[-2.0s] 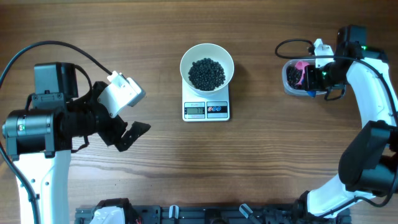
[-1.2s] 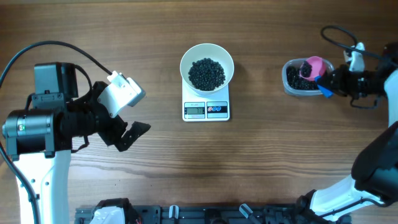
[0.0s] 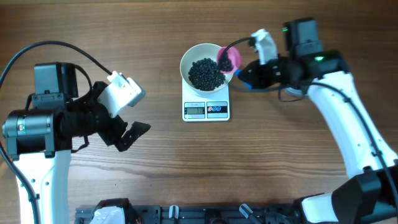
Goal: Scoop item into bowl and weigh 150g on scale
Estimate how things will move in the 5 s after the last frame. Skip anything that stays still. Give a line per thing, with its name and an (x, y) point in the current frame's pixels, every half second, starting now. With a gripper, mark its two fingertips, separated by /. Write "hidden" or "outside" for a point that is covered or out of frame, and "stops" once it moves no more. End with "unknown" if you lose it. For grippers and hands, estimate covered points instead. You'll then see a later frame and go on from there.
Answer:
pink scoop with blue handle: (233, 65) (228, 60) (226, 53) (236, 48) (285, 52) (328, 62) (322, 70) (322, 75) (323, 76) (316, 78) (311, 79)
robot's right gripper: (240, 75)/(240, 74) (235, 70)/(235, 70) (232, 65)/(233, 64) (229, 58)/(229, 58) (302, 58)/(303, 57) (331, 76)/(332, 75) (322, 80)/(323, 80) (323, 83)/(324, 83) (328, 87)/(328, 87) (314, 90)/(315, 90) (309, 87)/(309, 87)

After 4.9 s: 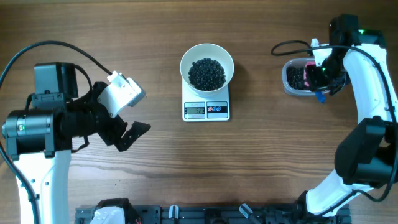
pink scoop with blue handle: (314, 80) (302, 76) (302, 73) (307, 74) (313, 79) (318, 81) (316, 79) (310, 79) (306, 80) (312, 79) (318, 79)
robot's right gripper: (314, 88)/(314, 88) (303, 85)/(303, 85) (305, 82)/(305, 82) (310, 82)/(311, 82) (314, 90)/(315, 90) (326, 83)/(326, 83) (311, 85)/(311, 85) (306, 87)/(307, 87) (304, 88)/(304, 88) (318, 90)/(319, 91) (325, 91)/(325, 91)

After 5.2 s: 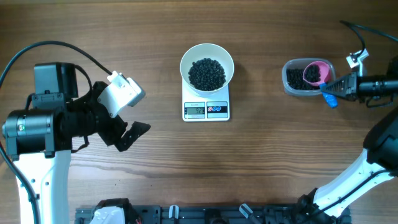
pink scoop with blue handle: (320, 79) (288, 74) (249, 70) (224, 69) (219, 63) (220, 60) (220, 61) (219, 61) (235, 54) (303, 66) (318, 71)
robot's right gripper: (323, 89)/(323, 89) (299, 82)/(299, 82) (254, 80)/(254, 80) (224, 78)/(225, 78) (226, 69)/(226, 69) (226, 68)/(226, 68) (230, 66)/(231, 66) (224, 67)/(224, 67) (228, 59)/(228, 58) (306, 65)/(306, 65) (333, 88)/(334, 88)

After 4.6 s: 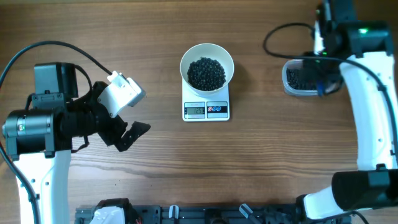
pink scoop with blue handle: (318, 70) (318, 72) (317, 74) (315, 75) (316, 77) (318, 80) (320, 81) (320, 80) stops
robot's right gripper: (318, 76)/(318, 76) (327, 91)/(328, 91) (319, 83)/(320, 83) (317, 86)/(318, 86) (317, 86)/(318, 86) (321, 90)/(321, 90) (324, 92)/(325, 92) (325, 88)/(326, 88) (325, 85)/(325, 85) (320, 88)/(321, 88) (321, 89)/(321, 89)

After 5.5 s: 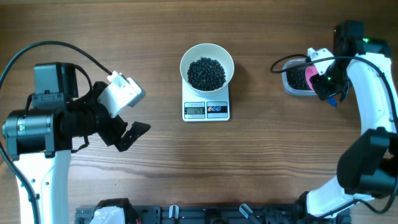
pink scoop with blue handle: (318, 83) (321, 70) (316, 77) (310, 79) stops
robot's right gripper: (322, 93)/(323, 92) (325, 76)/(326, 76) (322, 85)/(323, 84) (313, 90)/(316, 88) (299, 87)/(329, 80) (339, 71)/(357, 104) (320, 106)/(319, 137) (314, 106)/(310, 135) (319, 87)/(317, 114) (314, 88)/(315, 110) (313, 93)/(312, 108)

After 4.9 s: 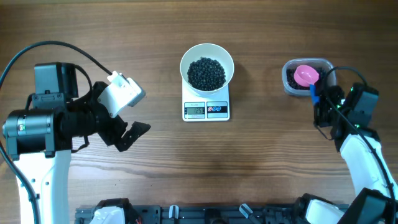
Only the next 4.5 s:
pink scoop with blue handle: (308, 82) (310, 82) (310, 82) (313, 83) (321, 77) (326, 73) (316, 77) (309, 77) stops
robot's right gripper: (316, 87)/(316, 105) (315, 89)/(314, 102) (316, 91)/(316, 92) (321, 93)/(321, 93) (342, 82)/(342, 83) (331, 72)/(332, 72) (317, 72)/(318, 72) (306, 75)/(307, 75) (316, 76)/(317, 76) (325, 77)/(326, 78)

